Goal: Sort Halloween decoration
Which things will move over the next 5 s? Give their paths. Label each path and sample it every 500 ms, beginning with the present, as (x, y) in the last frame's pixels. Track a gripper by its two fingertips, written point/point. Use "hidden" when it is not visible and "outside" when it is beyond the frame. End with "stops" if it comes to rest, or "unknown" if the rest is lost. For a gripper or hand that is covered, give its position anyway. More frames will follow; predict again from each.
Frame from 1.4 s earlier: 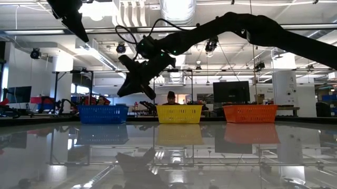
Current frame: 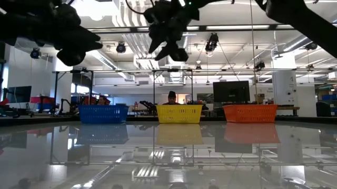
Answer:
robot's left gripper: (102, 47)/(101, 42) (80, 42)/(74, 36) (75, 54)/(69, 49) (90, 75)/(89, 72) (89, 79)/(88, 76) (88, 81)/(88, 77) (88, 79)/(88, 75) (89, 78)/(88, 74) (89, 73)/(88, 69) (89, 66)/(88, 61) (89, 65)/(87, 60)
robot's right gripper: (149, 53)/(154, 60) outside outside outside outside outside outside outside outside outside outside

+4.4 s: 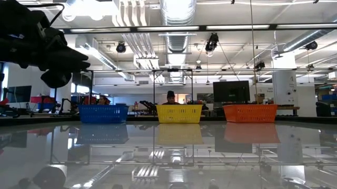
robot's left gripper: (89, 66)/(88, 61) (89, 65)/(87, 60) (89, 65)/(87, 60) (89, 65)/(88, 61) (88, 70)/(87, 65) (88, 74)/(88, 70) stops

